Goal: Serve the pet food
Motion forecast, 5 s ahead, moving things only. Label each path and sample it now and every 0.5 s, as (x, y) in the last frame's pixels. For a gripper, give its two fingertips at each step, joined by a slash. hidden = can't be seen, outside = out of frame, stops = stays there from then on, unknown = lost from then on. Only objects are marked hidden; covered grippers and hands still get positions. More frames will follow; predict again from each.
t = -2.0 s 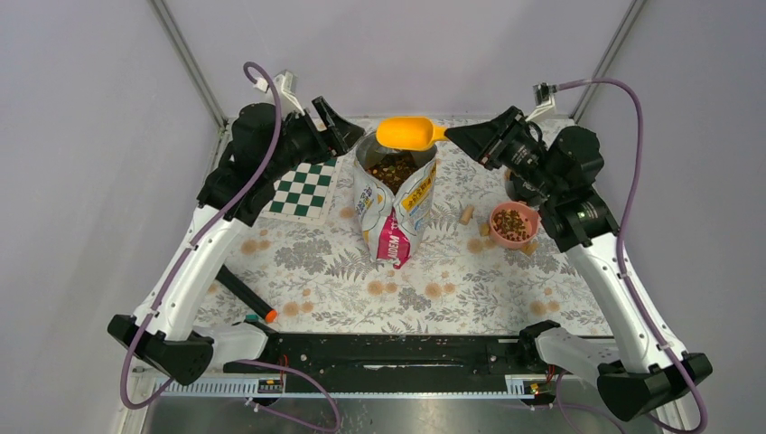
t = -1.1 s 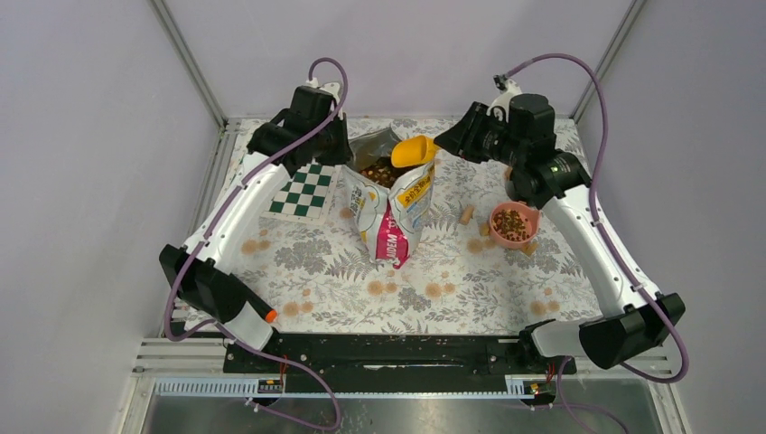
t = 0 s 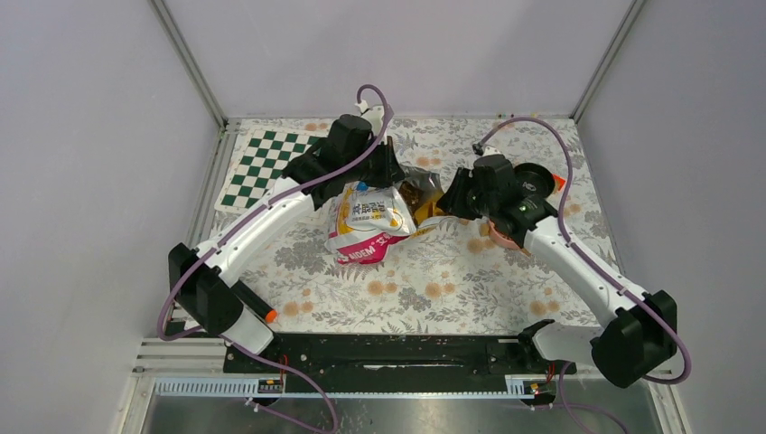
yellow plastic scoop: (424, 210) (411, 210) (403, 207) (412, 189) (421, 182) (426, 180) (418, 178) (411, 170) (418, 157) (438, 141) (475, 133)
robot's left gripper: (404, 176)/(405, 176) (406, 175)/(406, 175) (398, 174)/(398, 174) (385, 162)/(386, 162) (392, 156)/(393, 156) (382, 150)/(382, 150) (373, 152)/(374, 152) (364, 158)/(365, 158) (347, 158)/(347, 158) (344, 164)/(344, 164) (345, 168)/(345, 168)
robot's right gripper: (439, 203)/(446, 205) (419, 207)/(424, 210) (413, 199)/(417, 203) (437, 179)/(440, 183) (447, 167)/(452, 170) (447, 172)/(452, 174) (439, 167)/(443, 170) (436, 165)/(438, 170) (450, 159)/(450, 163) (463, 147)/(461, 151) (498, 140)/(496, 145)

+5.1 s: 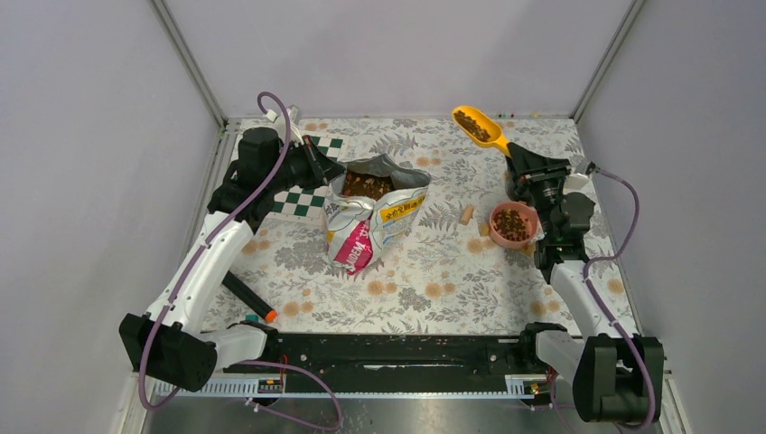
yellow plastic scoop: (483, 131) (534, 153) (554, 174) (552, 181) (550, 181) (549, 181) (512, 151) (447, 158) (396, 182) (386, 189) (376, 193)
robot's right gripper: (511, 143)/(508, 148) (565, 167)/(563, 173) (569, 187)/(568, 194) (579, 182)/(580, 189) (570, 179)/(573, 186) (569, 170)/(574, 177) (546, 150)/(552, 156) (457, 146)/(459, 147) (414, 173)/(420, 173) (380, 192)/(386, 192) (369, 195)/(374, 197)

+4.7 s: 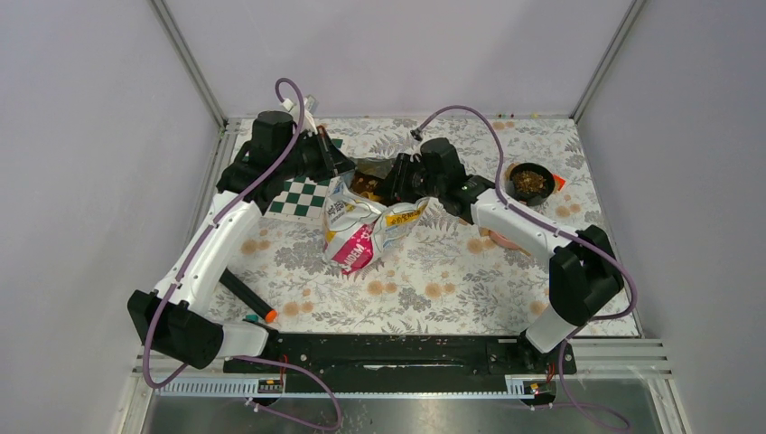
yellow plastic scoop: (382, 192) (371, 195) (383, 184) (396, 180) (402, 182) (400, 176) (394, 178) (400, 172) (431, 156) (493, 139) (542, 174)
robot's left gripper: (356, 166)/(357, 165) (356, 166)/(357, 165) (356, 165)/(356, 165) (356, 165)/(356, 165) (356, 165)/(356, 165) (356, 165)/(356, 165) (356, 165)/(356, 165) (344, 162)/(345, 162) stops
robot's right gripper: (374, 193)/(380, 194) (374, 190)/(378, 193) (408, 172)/(412, 176) (421, 171)/(425, 174) (424, 174)/(429, 174) (423, 171)/(428, 170) (419, 177)/(422, 179) (429, 171)/(430, 174) (459, 162)/(459, 164) (520, 153)/(519, 157) (561, 184)/(561, 190)

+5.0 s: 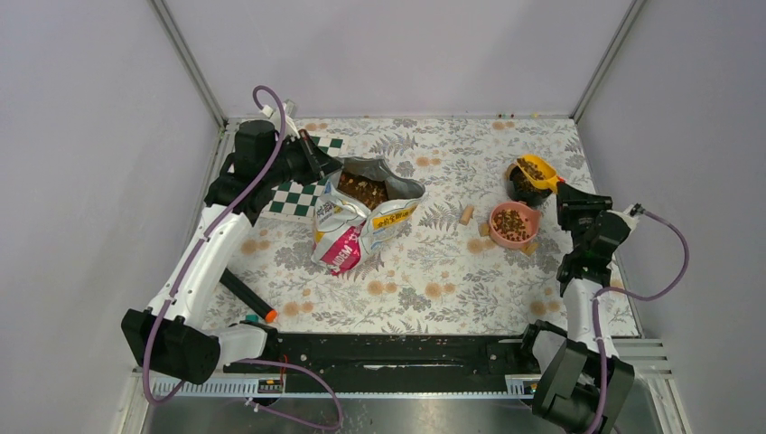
yellow plastic scoop: (541, 174) (554, 183) (561, 180) (520, 175) (478, 170) (436, 164) (400, 185) (380, 194) (369, 198) (376, 188) (385, 182)
robot's right gripper: (560, 182)/(560, 188) (572, 186)/(574, 193) (577, 174)/(581, 181) (569, 173)/(575, 179) (546, 155)/(551, 160) (468, 159)/(470, 160) (421, 180)/(425, 180) (384, 197)/(391, 196) (365, 198)/(371, 200) (386, 184)/(390, 187) (411, 172)/(415, 175)

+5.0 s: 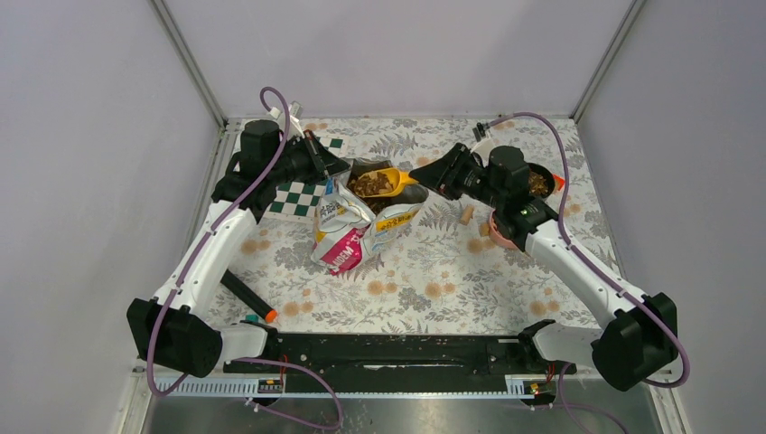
yellow plastic scoop: (385, 182) (388, 186) (389, 182) (393, 180) (393, 179) (391, 177) (393, 175) (412, 173) (467, 165) (506, 173) (529, 193)
robot's left gripper: (349, 166)/(349, 166) (348, 166)/(349, 166) (348, 166)/(348, 165) (346, 165)/(346, 165) (346, 165)/(346, 165) (346, 166)/(346, 165) (344, 166)/(345, 166) (341, 167)/(341, 167) (339, 168)/(339, 168) (335, 169)/(336, 169) (334, 173)/(334, 173)
robot's right gripper: (411, 173)/(415, 176) (412, 180)/(417, 179) (413, 175)/(417, 174) (417, 176)/(421, 175) (416, 177)/(421, 175) (417, 171)/(421, 171) (418, 172)/(419, 177) (445, 173)/(444, 178) (497, 164)/(495, 169) (542, 183)/(541, 189) (551, 198)/(552, 204)

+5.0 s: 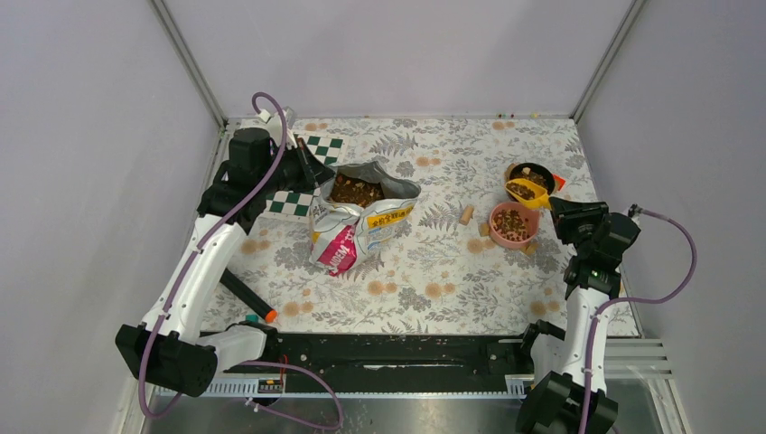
yellow plastic scoop: (531, 194) (538, 206) (544, 214) (538, 212) (499, 179) (415, 182) (382, 194) (365, 201) (359, 201) (369, 197) (381, 193)
robot's right gripper: (552, 198)/(553, 205) (557, 214)/(559, 221) (563, 215)/(566, 222) (562, 212)/(568, 219) (533, 186)/(538, 191) (440, 174)/(443, 174) (392, 186)/(399, 186) (365, 204)/(371, 204) (360, 205)/(365, 207) (395, 185)/(399, 187) (402, 185)/(407, 184)

